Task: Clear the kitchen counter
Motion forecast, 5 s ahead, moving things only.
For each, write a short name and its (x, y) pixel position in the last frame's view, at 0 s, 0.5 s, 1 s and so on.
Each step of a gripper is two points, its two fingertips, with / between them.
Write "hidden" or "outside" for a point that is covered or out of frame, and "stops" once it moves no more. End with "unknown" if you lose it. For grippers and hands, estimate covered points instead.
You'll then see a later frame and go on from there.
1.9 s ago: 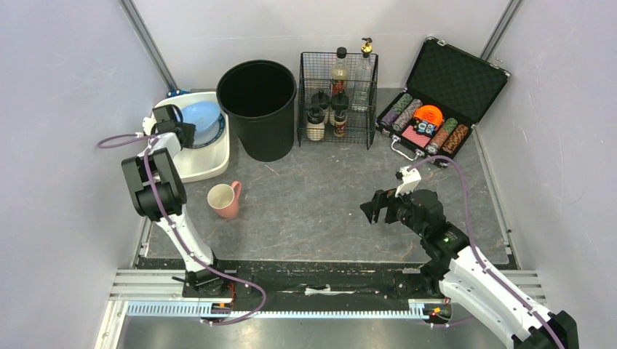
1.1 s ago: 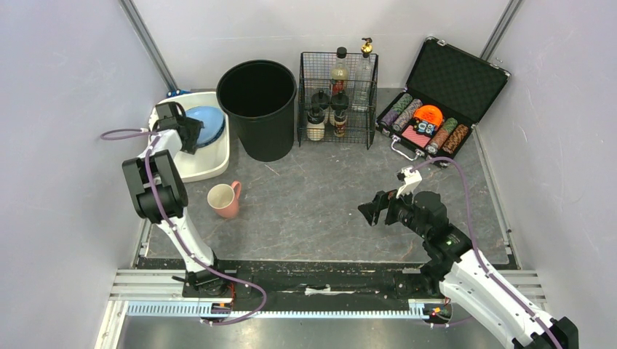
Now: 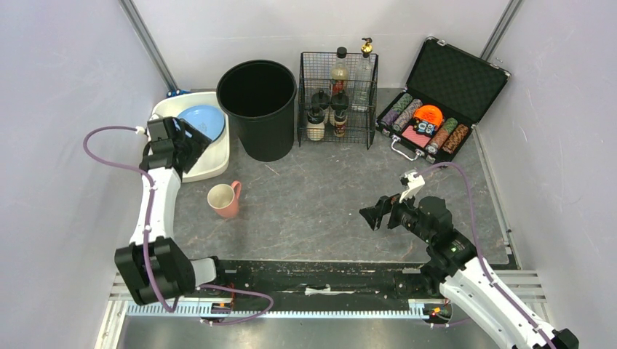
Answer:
pink mug: (224, 200) (224, 200) (224, 200) (227, 198) (231, 196) (233, 190) (228, 178) (224, 166) (216, 158) (207, 151) (196, 156)
robot's left gripper: (196, 158)/(209, 141) (204, 177)/(219, 166) (200, 190)/(213, 184) (206, 195)/(217, 190) (213, 197)/(219, 195) (222, 196)/(222, 196) (220, 189)/(220, 189) (209, 167)/(209, 167) (192, 158)/(192, 158) (195, 156)/(195, 156) (187, 164)/(187, 164)

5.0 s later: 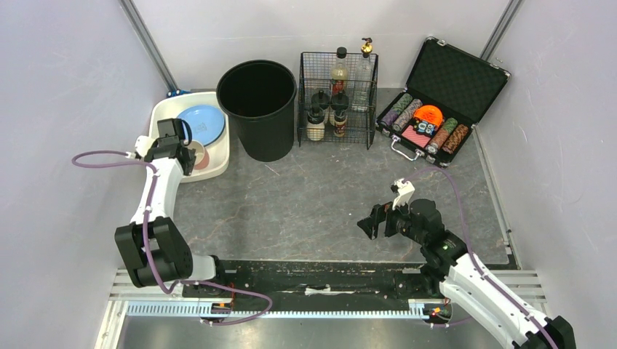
pink mug: (196, 156) (192, 160) (186, 156) (186, 157) (185, 157) (185, 156) (185, 155) (184, 156) stops
robot's left gripper: (187, 165)/(187, 165) (186, 170)/(186, 170) (190, 169)/(190, 162) (189, 165)/(189, 148) (189, 158)/(190, 135) (185, 148)/(187, 127) (180, 154)/(178, 133) (181, 154)/(180, 133) (181, 158)/(179, 137) (176, 158)/(174, 137) (182, 161)/(182, 141)

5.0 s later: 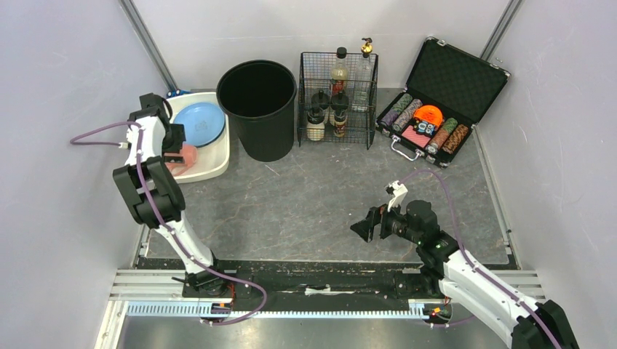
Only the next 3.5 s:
robot's left gripper: (182, 162)/(183, 141) (200, 174)/(206, 153) (208, 165)/(220, 146) (244, 170)/(259, 160) (268, 182)/(281, 184) (275, 187)/(289, 195) (260, 182)/(276, 192) (251, 181)/(270, 189)
robot's right gripper: (351, 226)/(368, 217) (353, 220)/(371, 210) (356, 217)/(376, 208) (362, 206)/(385, 199) (371, 198)/(397, 192) (376, 193)/(403, 188) (381, 187)/(409, 184) (380, 188)/(408, 184)

